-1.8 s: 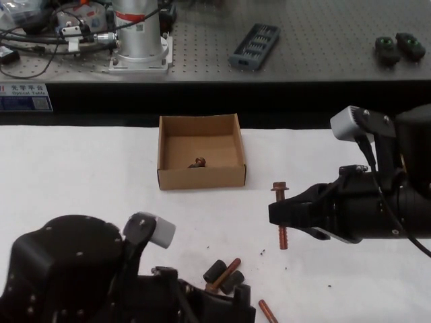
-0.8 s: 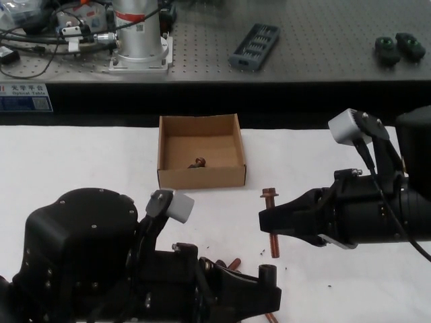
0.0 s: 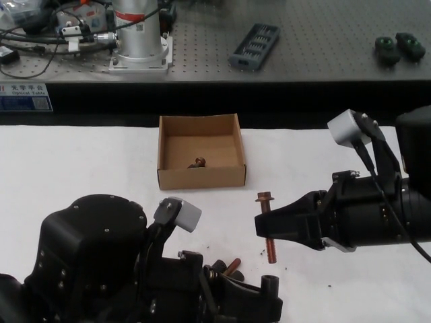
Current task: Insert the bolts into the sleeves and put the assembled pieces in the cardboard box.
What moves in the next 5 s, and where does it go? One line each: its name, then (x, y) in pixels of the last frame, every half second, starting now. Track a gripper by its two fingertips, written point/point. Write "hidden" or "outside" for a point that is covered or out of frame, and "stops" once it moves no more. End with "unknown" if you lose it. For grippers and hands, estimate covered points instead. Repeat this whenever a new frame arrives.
copper flange bolt: (268, 227) (268, 227) (268, 230) (267, 232) (266, 233) (266, 233) (265, 232) (265, 233) (268, 230) (270, 234) (271, 238)
black cylindrical sleeve: (269, 290) (269, 291) (264, 283) (268, 285) (270, 281) (270, 273) (270, 269) (271, 269) (272, 265) (272, 267) (272, 269)
robot's left gripper: (267, 304)/(274, 309) (267, 304)/(274, 309) (263, 297)/(270, 301) (266, 303)/(273, 308) (268, 300)/(275, 304) (265, 294)/(273, 299) (269, 281)/(276, 285) (269, 281)/(277, 284) (269, 282)/(277, 283) (271, 278)/(278, 280) (269, 280)/(276, 285)
robot's right gripper: (264, 222)/(266, 222) (264, 223)/(266, 222) (264, 225)/(266, 225) (262, 227)/(265, 227) (262, 227)/(264, 227) (261, 228)/(263, 228) (261, 229)/(263, 229) (260, 230)/(262, 229) (262, 226)/(264, 226) (265, 232)/(267, 232) (266, 237)/(268, 237)

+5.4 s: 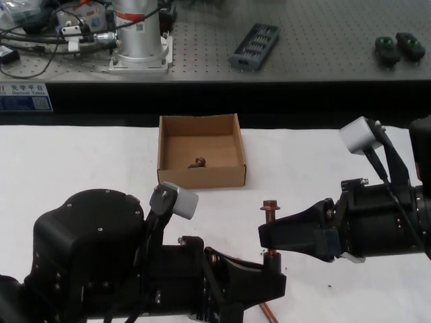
copper flange bolt: (271, 235) (273, 236) (279, 229) hidden hidden hidden (259, 245) (241, 227) (225, 186) (213, 144) (184, 134)
black cylindrical sleeve: (272, 266) (273, 255) (276, 246) hidden hidden hidden (253, 240) (236, 222) hidden hidden (184, 131)
robot's left gripper: (269, 278)/(277, 283) (270, 262)/(277, 267) (270, 250)/(278, 255) (264, 207)/(273, 210) (264, 198)/(273, 200) (264, 217)/(273, 220) (268, 225)/(276, 229) (234, 238)/(242, 242) (215, 172)/(223, 177) (216, 143)/(225, 147) (181, 125)/(189, 127)
robot's right gripper: (267, 234)/(269, 234) (265, 242)/(274, 238) (267, 238)/(279, 232) (262, 195)/(275, 190) (234, 206)/(245, 199) (249, 219)/(262, 212) (299, 212)/(311, 210) (301, 214)/(312, 212) (309, 242)/(318, 239) (318, 236)/(326, 233) (341, 235)/(349, 230)

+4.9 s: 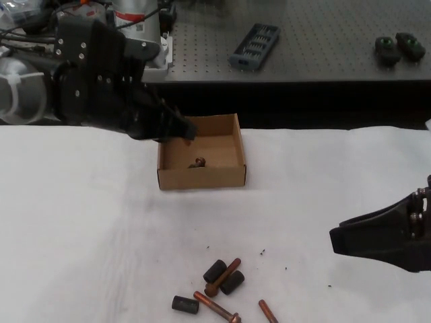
copper flange bolt: (185, 133) (184, 141) (182, 151) (180, 159) stops
black cylindrical sleeve: (184, 130) (183, 138) (182, 150) (181, 160) stops
robot's left gripper: (185, 129)/(193, 132) (184, 135)/(191, 138) (179, 128)/(198, 135) (180, 121)/(196, 124) (151, 129)/(170, 132) (110, 207)/(131, 211) (149, 215)/(163, 220) (162, 217)/(176, 223) (156, 207)/(170, 212) (133, 182)/(148, 188) (130, 185)/(145, 191)
robot's right gripper: (340, 235)/(348, 230) (343, 237)/(351, 232) (343, 237)/(351, 232) (350, 230)/(361, 226) (339, 244)/(351, 242) (298, 277)/(313, 273) (293, 299)/(310, 296) outside outside outside outside

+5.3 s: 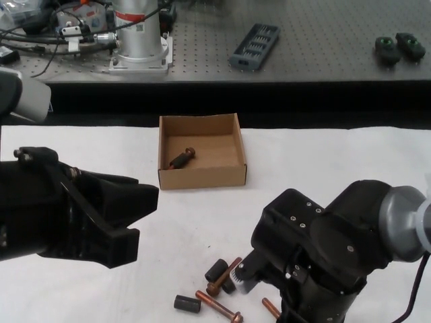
copper flange bolt: (280, 317) (293, 301) (306, 285) (319, 269) hidden hidden hidden (312, 314) stops
robot's right gripper: outside outside (329, 301)/(335, 291) (333, 292)/(340, 282) (324, 289)/(336, 272) (307, 288)/(319, 277) outside/(328, 322) outside outside/(343, 318) outside/(340, 320) outside

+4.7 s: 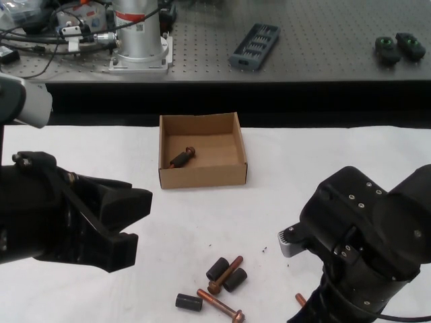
copper flange bolt: (312, 314) (312, 314) (312, 314) (313, 315) (315, 316) (318, 316) (322, 312) (326, 302) (324, 298) (311, 300) (302, 276)
robot's left gripper: (123, 193)/(138, 200) (123, 193)/(138, 200) (123, 193)/(138, 200) (123, 193)/(138, 200) (123, 193)/(138, 200) (123, 193)/(138, 200) (123, 193)/(138, 200) (123, 193)/(138, 200) (138, 206)/(152, 214) (183, 203)/(196, 210) (244, 237)/(257, 245)
robot's right gripper: outside/(339, 322) outside outside outside outside outside outside outside/(352, 317) outside outside/(338, 321) (326, 316)/(337, 308)

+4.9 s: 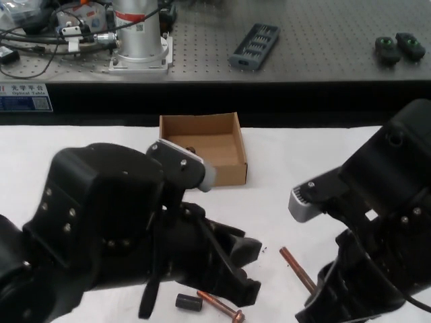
copper flange bolt: (302, 275) (301, 281) (300, 288) (301, 295) (306, 302) (303, 304) (302, 305) (301, 305) (301, 306) (302, 309) (302, 313)
robot's left gripper: (236, 239)/(249, 247) (245, 239)/(257, 246) (253, 236)/(265, 244) (265, 232)/(278, 237) (276, 244)/(288, 249) (274, 276)/(285, 282) (276, 278)/(286, 285) (280, 275)/(284, 279) (268, 237)/(272, 239) (278, 249)/(284, 252) (268, 293)/(273, 298)
robot's right gripper: (322, 311)/(333, 304) outside/(333, 317) (316, 321)/(326, 314) (316, 322)/(326, 314) outside outside outside outside outside outside outside

